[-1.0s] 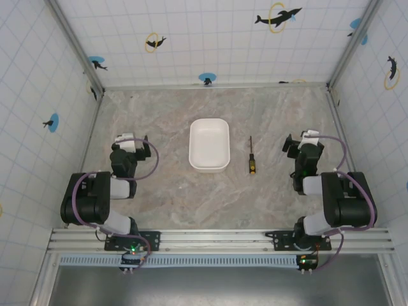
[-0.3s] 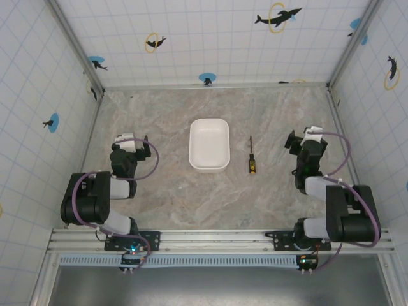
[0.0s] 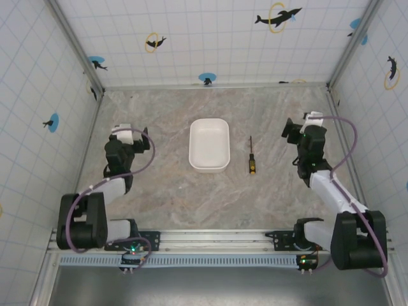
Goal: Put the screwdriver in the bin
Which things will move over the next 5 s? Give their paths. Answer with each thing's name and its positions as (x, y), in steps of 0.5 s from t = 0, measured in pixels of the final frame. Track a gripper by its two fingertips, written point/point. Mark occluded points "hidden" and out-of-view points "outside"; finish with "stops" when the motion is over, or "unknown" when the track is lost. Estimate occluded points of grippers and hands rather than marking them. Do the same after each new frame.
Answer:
black and yellow screwdriver: (252, 156) (252, 156) (252, 156) (252, 156) (251, 154) (230, 99) (207, 116) (209, 135) (210, 140) (210, 143) (212, 147)
robot's left gripper: (124, 129)/(146, 129) (147, 136)/(163, 136) (155, 142)/(170, 141) stops
robot's right gripper: (289, 119)/(312, 124) (252, 149)/(273, 149) (247, 162)/(264, 162) (247, 165)/(258, 165) (249, 163)/(254, 163) (232, 102)/(238, 103) (204, 131)/(210, 131) (208, 144)/(213, 145) (208, 147)/(214, 148) (210, 157)/(216, 157) (209, 157)/(216, 158)

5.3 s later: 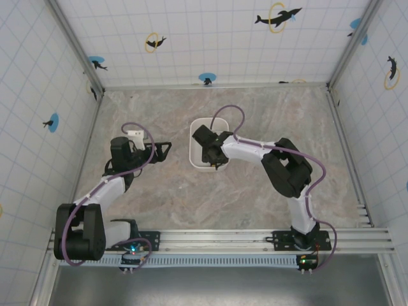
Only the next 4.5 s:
robot's left gripper: (155, 144)/(170, 144) (145, 135)/(163, 134) (127, 130)/(149, 129) (119, 135)/(141, 134) (116, 134)/(138, 133) (121, 136)/(142, 134) (124, 137)/(146, 136) stops
robot's right gripper: (208, 156)/(219, 157) (203, 130)/(223, 129) (265, 129)/(286, 129) (292, 137)/(313, 141) (291, 141)/(311, 145) (292, 135)/(313, 140) stops

